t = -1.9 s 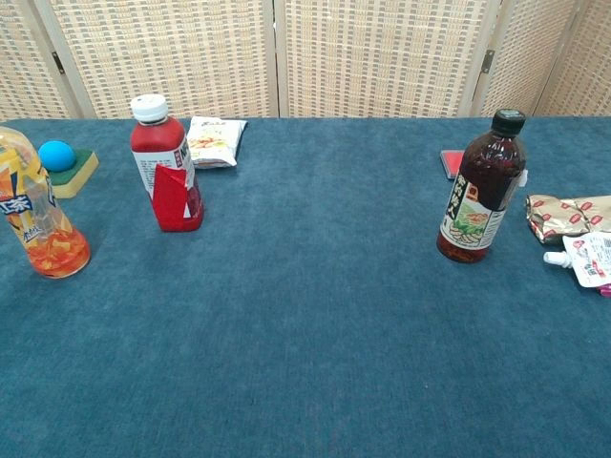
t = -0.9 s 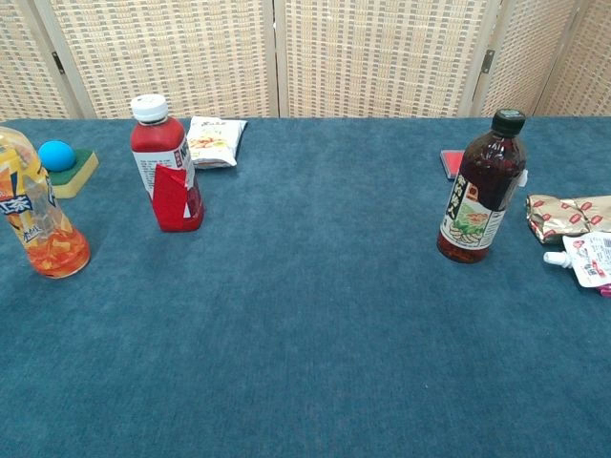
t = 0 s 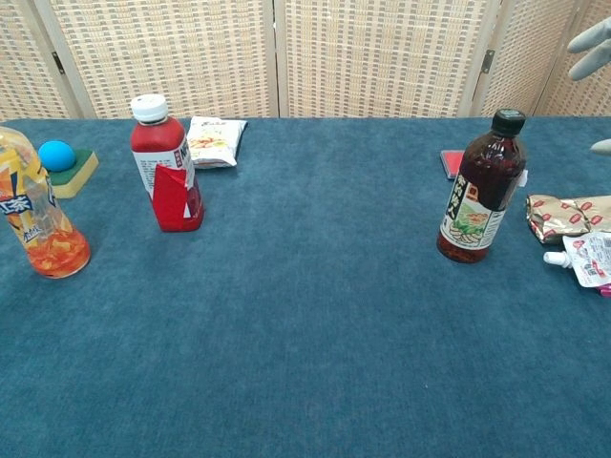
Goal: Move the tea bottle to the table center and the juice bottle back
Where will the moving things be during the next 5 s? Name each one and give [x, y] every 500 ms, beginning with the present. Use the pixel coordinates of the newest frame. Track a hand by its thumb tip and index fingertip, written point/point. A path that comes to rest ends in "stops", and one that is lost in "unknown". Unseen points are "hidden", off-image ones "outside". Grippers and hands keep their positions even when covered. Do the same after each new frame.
dark tea bottle with black cap: [483, 189] [483, 189] [483, 189] [483, 189] [482, 189] [464, 165] [409, 129] [368, 135] [347, 144] [332, 147] [327, 147]
right robot hand: [592, 148]/[569, 49] [540, 163]/[518, 77] [508, 181]/[486, 94] [490, 194]/[469, 111] [477, 198]/[463, 137] [456, 174]/[446, 119] [399, 139]/[389, 81] [356, 142]/[351, 88] [334, 150]/[331, 98] [318, 152]/[317, 100] [313, 151]/[312, 101]

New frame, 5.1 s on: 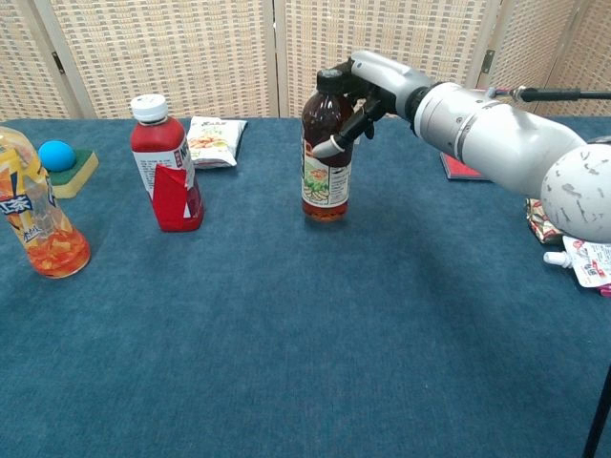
dark tea bottle with black cap: [327, 148] [328, 153] [331, 159] stops
right robot hand: [312, 152]/[311, 102] [314, 157]/[313, 108] [317, 165]/[315, 114] [325, 164]/[315, 114] [321, 153]/[308, 65] [388, 92]/[368, 0] [524, 68]/[511, 0] outside outside outside outside

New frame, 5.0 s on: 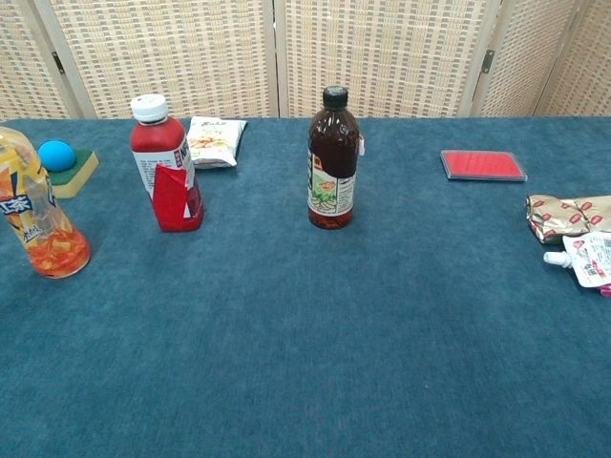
orange drink bottle with yellow cap: [25, 193] [25, 193] [25, 193] [23, 195] [35, 172] [42, 152] [56, 144] [57, 148] [50, 150] [44, 151] [42, 151]
left robot hand: outside outside [26, 211]/[11, 141] [32, 205]/[17, 149] [46, 180]/[29, 126] [57, 161]/[39, 107] [72, 154]/[55, 102] [74, 158]/[58, 106] [68, 160]/[51, 108] [62, 165]/[43, 111] [53, 159]/[29, 101]

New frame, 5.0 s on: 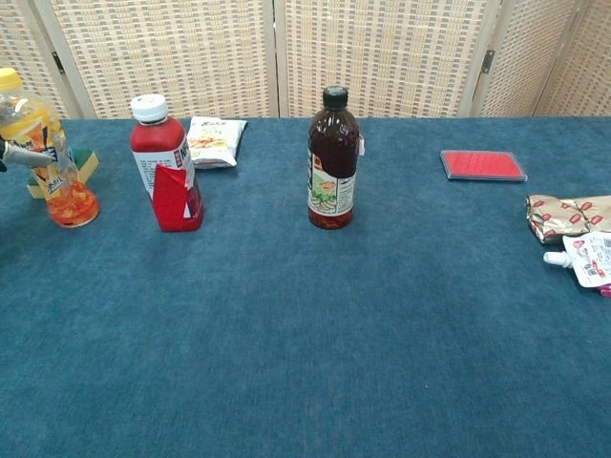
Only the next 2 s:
left robot hand: [53, 159]/[29, 101] [13, 167]/[0, 95] outside outside outside

